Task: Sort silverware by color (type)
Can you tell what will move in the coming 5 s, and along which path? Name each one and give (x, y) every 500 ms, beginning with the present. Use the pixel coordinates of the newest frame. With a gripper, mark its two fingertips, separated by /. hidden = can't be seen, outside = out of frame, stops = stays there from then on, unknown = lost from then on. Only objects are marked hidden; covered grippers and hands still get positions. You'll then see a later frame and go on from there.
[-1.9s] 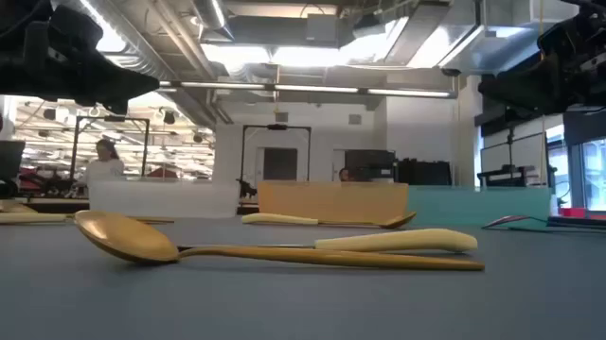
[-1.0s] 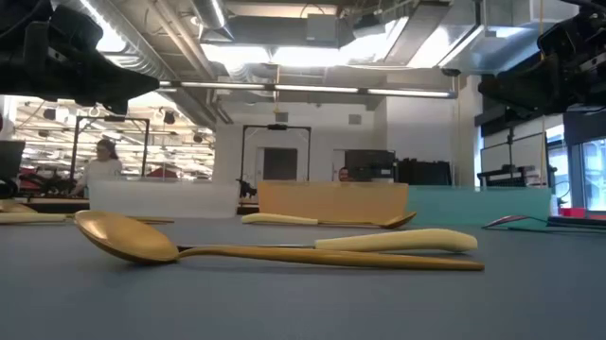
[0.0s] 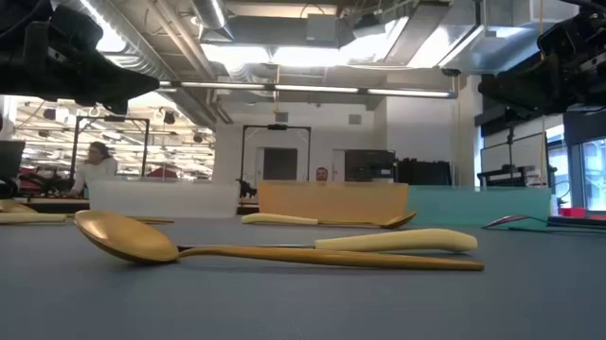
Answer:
orange plastic bin: (332, 201) (332, 201) (332, 201) (332, 201) (332, 201) (332, 201) (332, 201) (332, 201) (332, 201) (334, 179) (333, 184)
robot's left gripper: (158, 85)/(158, 85) (158, 85)/(158, 85) (158, 85)/(158, 85) (158, 37)/(158, 37) (166, 60)/(166, 60) stops
robot's right gripper: (481, 89)/(481, 89) (481, 89)/(481, 89) (481, 89)/(481, 89) (480, 83)/(480, 83) (458, 90)/(458, 90) (405, 107)/(405, 107) (335, 159)/(336, 159) (295, 212)/(299, 209) (295, 215)/(299, 212) (298, 221)/(301, 218) (298, 186)/(301, 184)

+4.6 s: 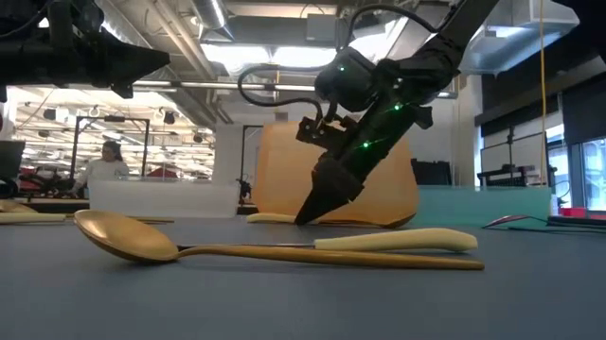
cream-handled knife: (316, 220) (317, 220) (317, 220) (318, 220) (319, 219) (320, 219) (318, 220) (313, 202) (317, 157) (324, 160) hidden
orange plastic bin: (334, 174) (332, 187) (330, 200) stops
robot's right gripper: (299, 221)/(302, 217) (296, 184)/(300, 182) (292, 221)/(298, 218) (293, 218)/(300, 213) (289, 220)/(294, 218) (287, 201)/(293, 197) (292, 225)/(298, 221) (294, 219)/(295, 218) (296, 136)/(297, 135) (314, 159)/(314, 159) (317, 178)/(320, 176)

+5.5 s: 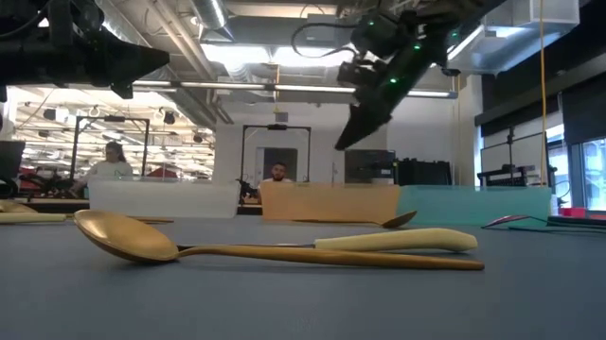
gold spoon: (362, 222) (362, 222) (362, 222) (362, 222) (373, 206) (400, 168) (422, 137) hidden hidden hidden hidden
robot's left gripper: (170, 59)/(170, 59) (171, 62)/(171, 62) (172, 63)/(172, 63) (171, 62)/(171, 62) (171, 59)/(171, 59) (171, 59)/(171, 59) (171, 59)/(171, 59) (171, 59)/(171, 59) (171, 59)/(171, 59) (177, 79)/(177, 74) (151, 146)/(151, 143)
robot's right gripper: (339, 150)/(342, 150) (360, 200)/(365, 198) (357, 226)/(363, 223) (358, 225)/(358, 224) (363, 206)/(363, 206) (396, 139)/(396, 139) (428, 148)/(428, 148) (444, 170)/(444, 170) (448, 185)/(452, 183) (396, 110)/(398, 117) (388, 65)/(385, 74)

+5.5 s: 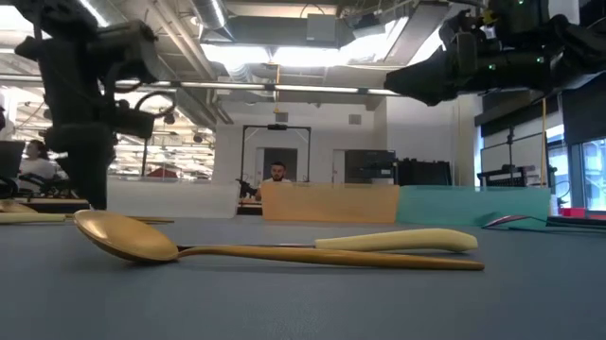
gold spoon: (74, 214) (72, 215) (92, 199) (200, 118) (277, 84) (310, 86) (313, 89) (338, 86) (382, 80) (441, 140) (452, 173)
robot's left gripper: (102, 209)/(101, 211) (97, 223)/(96, 226) (100, 219)/(100, 220) (210, 121)/(210, 121) (296, 62)/(296, 61) (323, 73)/(324, 72) (323, 77)/(324, 76) (319, 78)/(321, 77) (281, 103)/(282, 102) stops
robot's right gripper: (386, 77)/(384, 85) (386, 78)/(384, 85) (386, 77)/(384, 86) (387, 89)/(385, 97) (379, 91)/(374, 101) (347, 52)/(341, 61) (311, 54)/(309, 57) (312, 66)/(312, 66) (377, 77)/(377, 76) (429, 135)/(430, 135) (442, 174)/(443, 173)

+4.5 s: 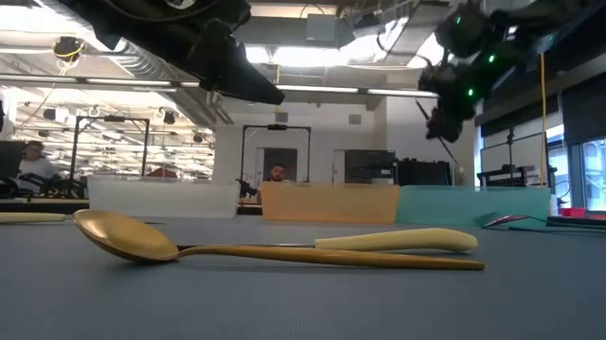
gold spoon: (441, 140) (452, 173) hidden hidden hidden hidden hidden hidden hidden hidden hidden
cream-handled knife: (333, 242) (333, 242) (333, 242) (333, 242) (333, 242) (333, 242) (329, 239) (324, 236) (330, 207) (336, 177) (339, 177)
robot's left gripper: (282, 101)/(283, 100) (282, 102)/(283, 100) (282, 102)/(283, 99) (283, 99)/(285, 94) (270, 96)/(267, 90) (262, 81)/(258, 73) (258, 83)/(253, 75) (258, 84)/(254, 76) (255, 80)/(250, 73) (256, 84)/(250, 79) (261, 103)/(256, 99)
robot's right gripper: (429, 135)/(430, 135) (442, 174)/(443, 173) (437, 161)/(444, 154) (409, 140)/(412, 138) (401, 114)/(388, 124) (394, 200)/(372, 203) (375, 261)/(358, 257) (365, 237)/(360, 234) (347, 139)/(346, 137) (341, 154)/(342, 153) (346, 177)/(347, 177)

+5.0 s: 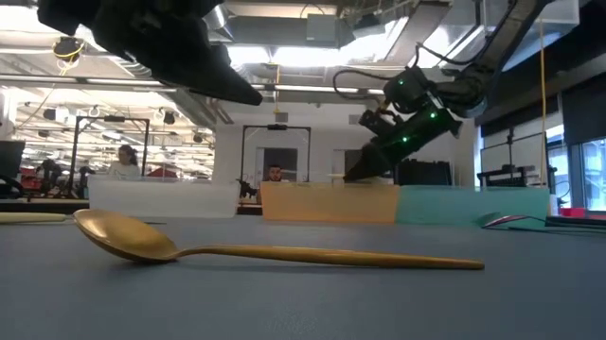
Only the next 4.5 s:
cream-handled knife: (62, 219) (62, 219) (62, 219) (62, 219) (62, 219) (78, 209) (164, 160) (281, 119) (313, 144) hidden
robot's left gripper: (261, 103)/(256, 99) (263, 105)/(257, 100) (191, 163)/(183, 160) (70, 192)/(68, 196) (25, 226)/(20, 231) (43, 222)/(41, 223) (194, 146)/(193, 148) (291, 113)/(293, 115) (312, 152)/(315, 154) (304, 144)/(308, 148)
robot's right gripper: (346, 177)/(347, 177) (337, 158)/(339, 158) (346, 158)/(337, 159) (346, 183)/(336, 179) (344, 182)/(335, 178) (344, 182)/(335, 177) (353, 181)/(343, 178) (363, 182)/(352, 182) (362, 209)/(353, 205) (359, 205)/(349, 200)

